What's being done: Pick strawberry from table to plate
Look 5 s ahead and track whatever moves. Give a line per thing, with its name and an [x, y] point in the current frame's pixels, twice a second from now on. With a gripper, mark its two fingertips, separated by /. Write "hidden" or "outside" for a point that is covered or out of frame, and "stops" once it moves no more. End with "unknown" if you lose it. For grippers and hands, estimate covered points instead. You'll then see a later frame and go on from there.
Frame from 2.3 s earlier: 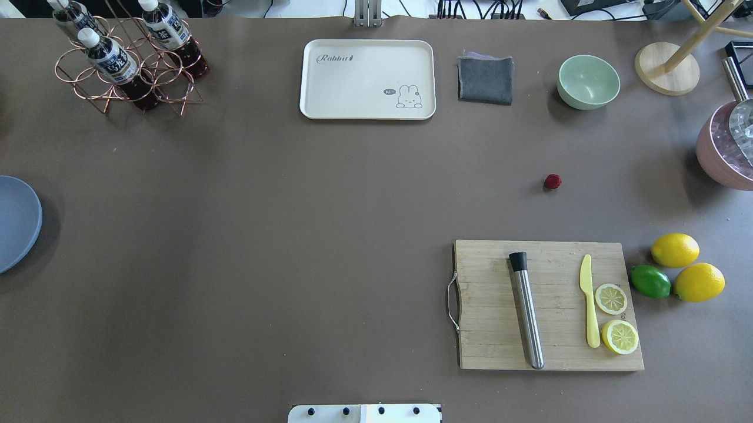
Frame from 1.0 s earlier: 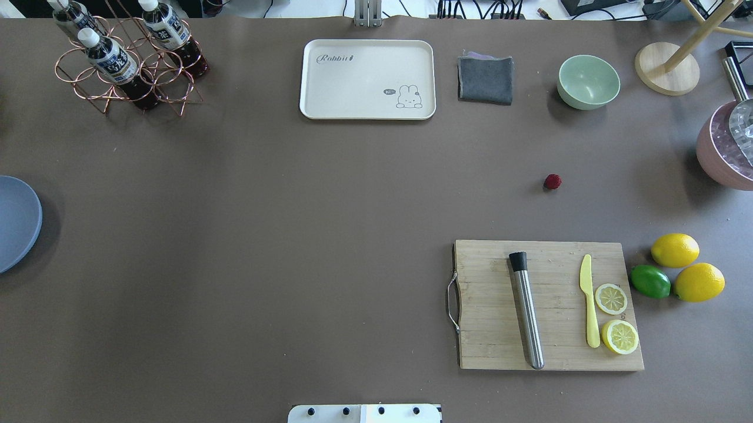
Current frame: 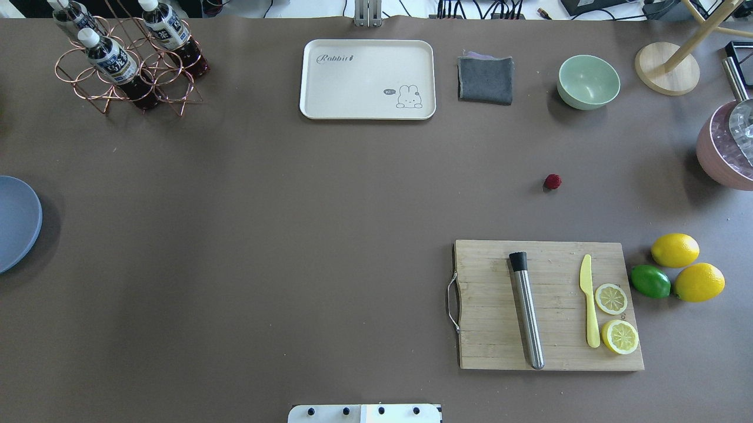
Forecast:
blue plate: [0, 227] [0, 227] [0, 227] [0, 227] [0, 227] [0, 227] [0, 228] [10, 229] [50, 205] [146, 188] [268, 193]
robot's left gripper: outside outside outside outside outside outside outside outside [3, 193]/[4, 194] [94, 180]/[96, 180] [225, 199]/[226, 199]

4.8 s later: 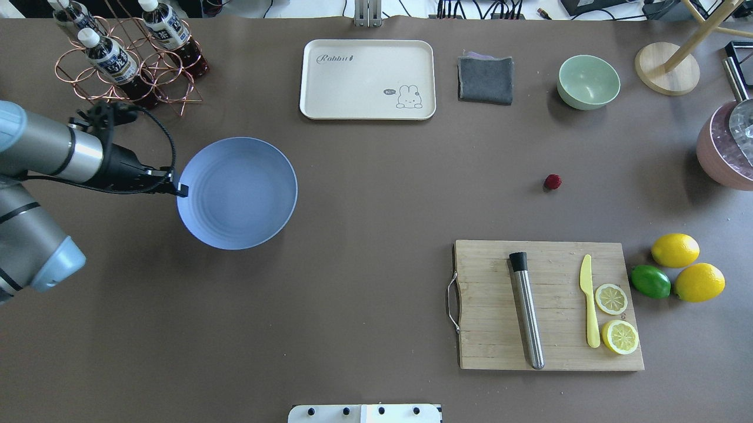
blue plate: [238, 193] [325, 193] [349, 196] [363, 200] stops
robot's left gripper: [187, 193]/[188, 193] [277, 198]/[278, 197] [308, 201]/[309, 201] [294, 202]/[312, 199] [228, 182]/[263, 179] [136, 156]/[170, 158] [47, 150]/[80, 156] [35, 150]/[68, 157] stops
robot's right gripper: outside outside outside outside [687, 141]/[733, 138] [600, 146]/[643, 145] [560, 167]/[602, 167] [538, 169]/[575, 170] [536, 170]/[569, 171] [536, 171]/[569, 172] [536, 174]/[565, 176]

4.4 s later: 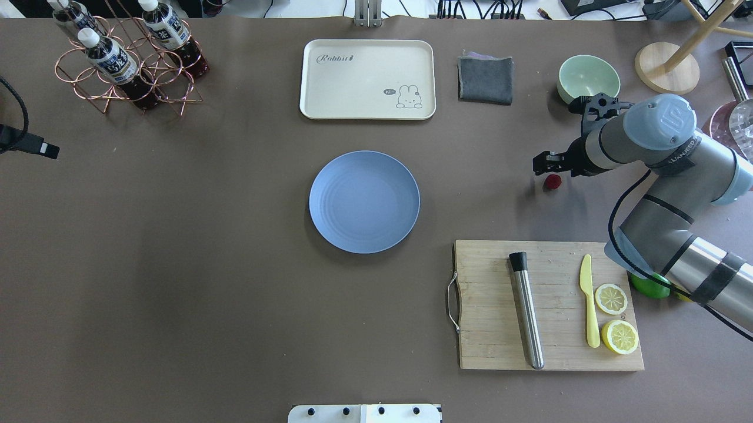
robot's left gripper: [34, 151]/[67, 157] [35, 151]/[68, 157] [36, 151]/[69, 157] [36, 151]/[69, 158] [36, 151]/[69, 158] [37, 152]/[69, 158] [23, 153]/[57, 160] outside outside outside outside
robot's right gripper: [537, 170]/[569, 172] [535, 173]/[565, 175] [542, 182]/[568, 184] [538, 186]/[558, 187] [538, 185]/[556, 186] [535, 177]/[549, 178] [488, 167]/[502, 170] [422, 192]/[437, 196] [379, 218]/[394, 222] [359, 211]/[373, 215] [354, 198]/[368, 202]

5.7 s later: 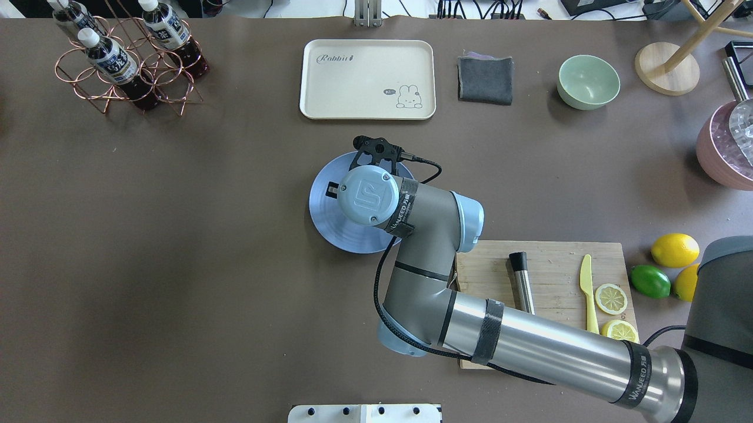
robot's right gripper: [354, 197]/[369, 202] [343, 184]/[383, 197] [375, 148]/[418, 161] [482, 126]/[528, 130] [625, 130]/[674, 125] outside outside stops

